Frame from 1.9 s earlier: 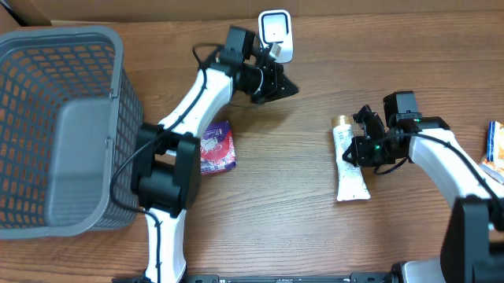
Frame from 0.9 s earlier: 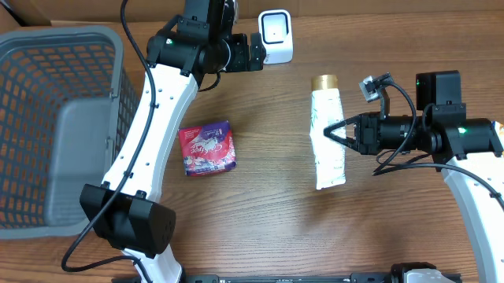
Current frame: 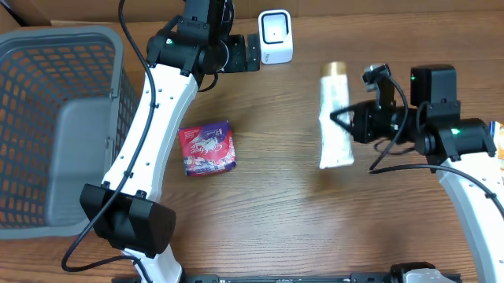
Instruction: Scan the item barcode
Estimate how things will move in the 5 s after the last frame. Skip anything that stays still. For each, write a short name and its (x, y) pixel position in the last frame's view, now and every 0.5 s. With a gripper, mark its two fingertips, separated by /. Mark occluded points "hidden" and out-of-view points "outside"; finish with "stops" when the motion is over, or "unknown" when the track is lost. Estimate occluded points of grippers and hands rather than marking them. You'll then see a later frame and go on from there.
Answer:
white tube with gold cap: (335, 117) (333, 61) (326, 23) (309, 20) (295, 19) (295, 19) (343, 30) (460, 64) hidden (494, 138) (494, 138)
orange and blue snack packet: (496, 153) (496, 153) (496, 153) (496, 153) (496, 153) (496, 153) (496, 153) (496, 153) (497, 161) (500, 172) (500, 172)
robot's left gripper: (217, 58)/(257, 54) (206, 59)/(246, 54) (177, 70)/(217, 62) stops
robot's right gripper: (334, 114)/(335, 113) (333, 62)/(334, 61) (330, 25)/(331, 24) (306, 19)/(307, 18) (296, 25)/(296, 24) (295, 25)/(295, 24) (319, 1)/outside (467, 77)/(468, 76) outside (455, 47)/(484, 70) (279, 125)/(296, 133)

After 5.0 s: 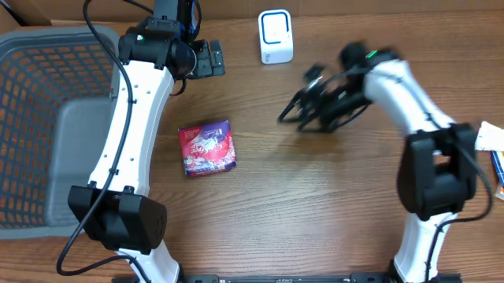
purple and pink Carefree pack: (207, 149) (207, 149) (210, 148) (238, 159) (332, 147) (384, 132) (366, 138) (347, 144) (339, 146) stops
robot's right gripper: (279, 125)/(296, 133) (235, 153)/(265, 159) (231, 153)/(233, 154) (262, 164)/(263, 164) (358, 147)/(360, 147) (396, 142)/(397, 142) (385, 132)/(386, 132) (322, 168)/(335, 157) (280, 199)/(311, 187) (328, 138)/(369, 150) (380, 138)/(405, 158)

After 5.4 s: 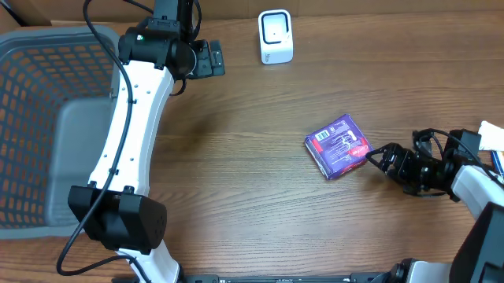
purple and pink Carefree pack: (339, 146) (339, 146) (332, 145) (333, 143) (344, 135) (347, 142) (349, 140) (338, 87) (339, 30) (325, 3) (295, 11)
robot's right gripper: (366, 156)/(387, 171) (354, 143)/(368, 157) (350, 152)/(352, 153) (353, 147)/(354, 148) (368, 141)/(370, 141) (370, 151)/(372, 151) (374, 148)/(375, 148) (361, 95)/(363, 95) (357, 46)/(359, 45) (330, 3)/(331, 3) (305, 19)/(305, 18)

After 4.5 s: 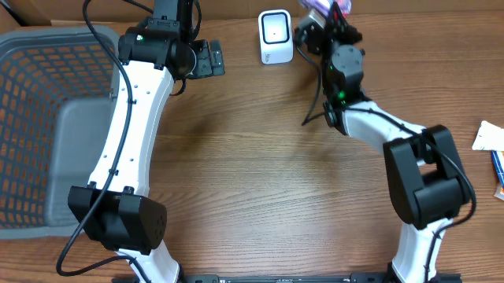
purple and pink Carefree pack: (325, 3) (295, 11) (283, 17) (275, 24) (284, 16) (411, 78) (459, 108) (479, 125) (487, 131) stops
robot's left gripper: (176, 71)/(216, 63) (176, 71)/(216, 63) (176, 71)/(216, 63) (176, 71)/(216, 63) (176, 71)/(216, 63) (176, 71)/(216, 63) (176, 71)/(216, 63) (177, 55)/(217, 46) outside outside (16, 85)/(96, 74)
robot's right gripper: (330, 3)/(331, 3) (305, 19)/(305, 18) (290, 28)/(290, 27) (279, 41)/(279, 41) (291, 29)/(291, 29) (432, 73)/(433, 72) outside outside outside outside (425, 79)/(501, 56)

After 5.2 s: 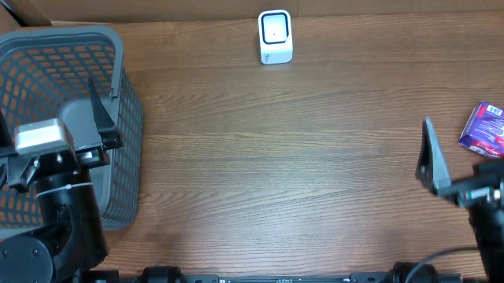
robot's left gripper: (0, 94)/(86, 80) (2, 152)/(93, 139) (49, 162)/(128, 157) (69, 180)/(143, 179) (65, 190)/(141, 187) (68, 189)/(144, 188) (70, 189)/(145, 189) (70, 188)/(145, 189) (71, 188)/(146, 189) (81, 184)/(153, 187) (126, 176)/(182, 186)
robot's right gripper: (428, 122)/outside (413, 153)/(483, 135) (439, 140)/outside (450, 173)/outside (452, 193)/outside (415, 159)/(481, 152) (375, 154)/(423, 146) (364, 163)/(407, 156) (374, 160)/(418, 156) (379, 158)/(424, 157) (379, 159)/(424, 157)

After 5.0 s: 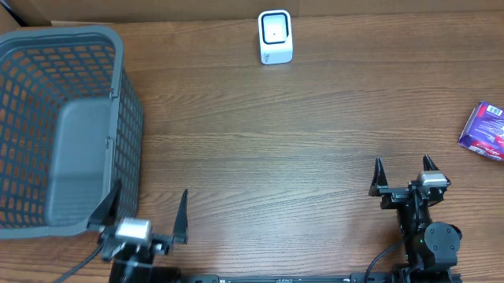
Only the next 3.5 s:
robot's left gripper: (126, 176)/(182, 186) (147, 158)/(193, 164) (146, 165)/(189, 167) stops

